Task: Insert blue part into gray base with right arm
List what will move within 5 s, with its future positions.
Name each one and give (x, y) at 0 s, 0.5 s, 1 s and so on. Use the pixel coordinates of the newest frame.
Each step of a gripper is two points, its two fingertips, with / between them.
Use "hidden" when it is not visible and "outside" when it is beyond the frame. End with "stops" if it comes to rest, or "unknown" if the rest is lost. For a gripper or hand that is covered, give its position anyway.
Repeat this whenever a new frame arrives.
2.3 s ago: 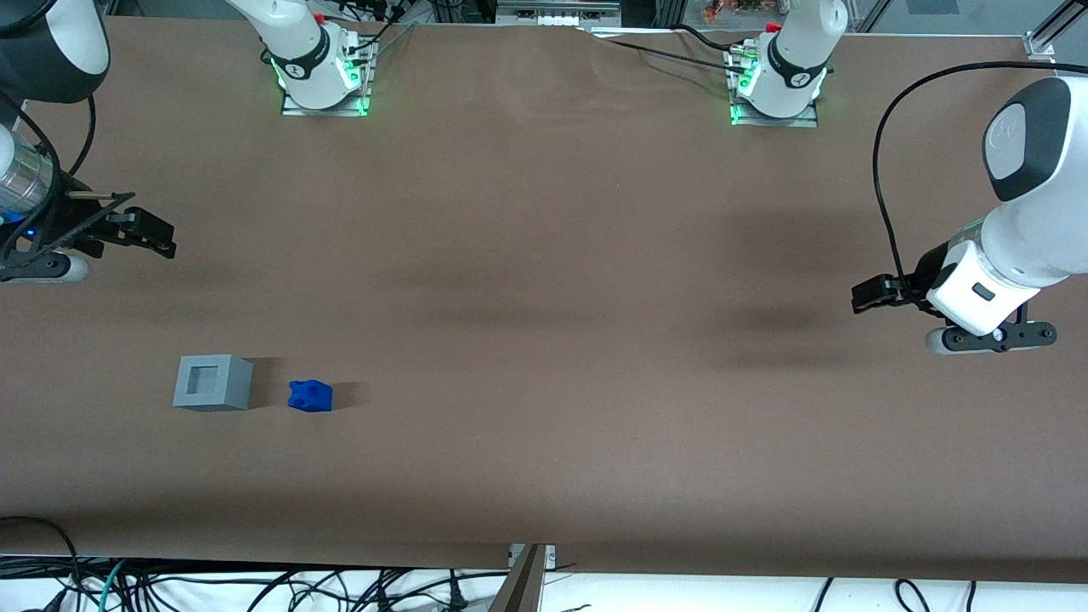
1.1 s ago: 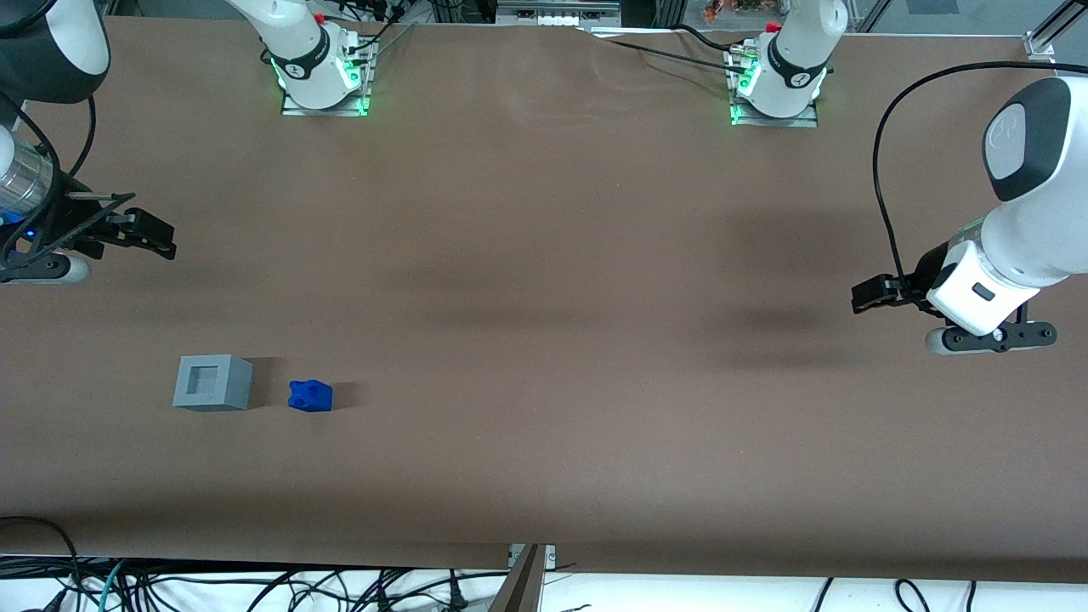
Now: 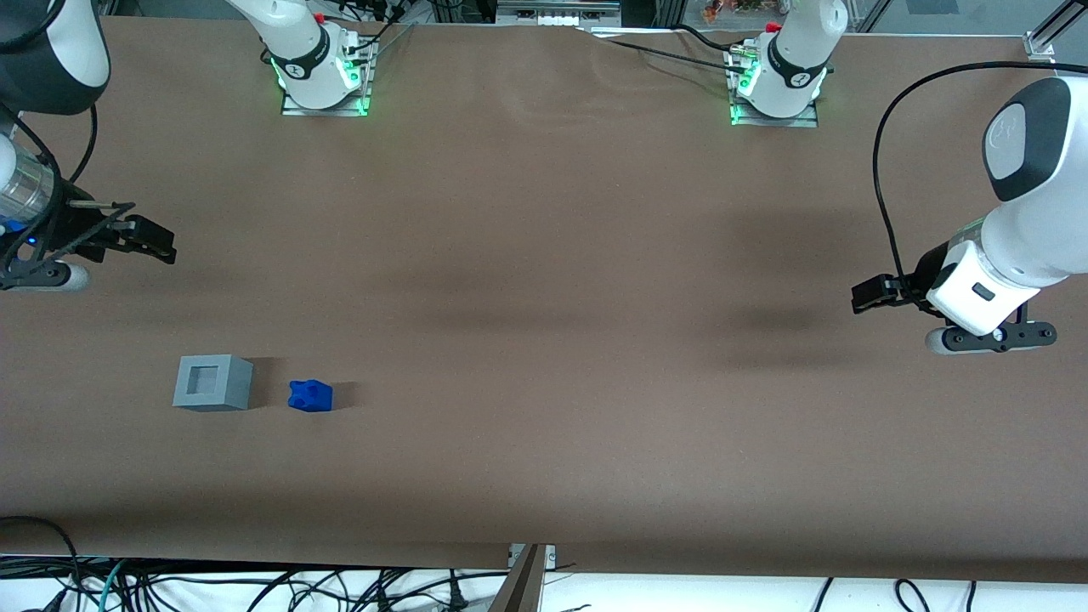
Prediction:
blue part: (309, 396) (309, 396) (309, 396) (309, 396) (309, 396) (309, 396) (306, 396) (278, 392) (184, 382) stops
gripper: (105, 258)/(169, 259) (118, 266)/(181, 266) (175, 321)/(234, 318) (224, 387)/(278, 383) (265, 405)/(314, 402) (278, 402)/(325, 400) (292, 397)/(321, 396) (264, 390)/(291, 389) (163, 382)/(191, 380) stops

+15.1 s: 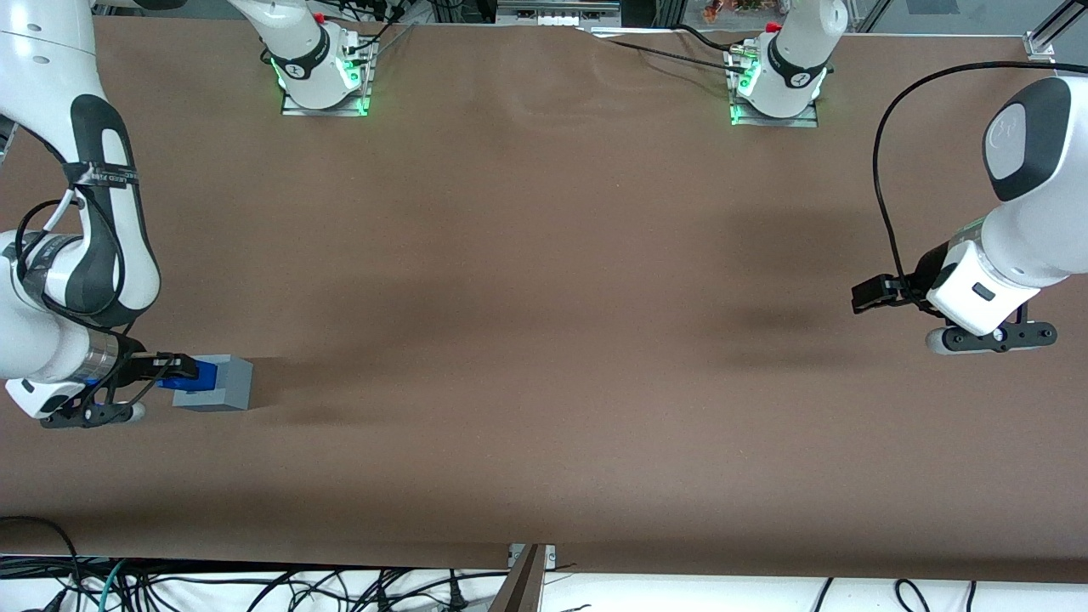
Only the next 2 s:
gripper: (168, 377)/(195, 375) (171, 381)/(197, 379) (158, 389)/(199, 385) (126, 388)/(182, 379) (71, 344)/(140, 331)

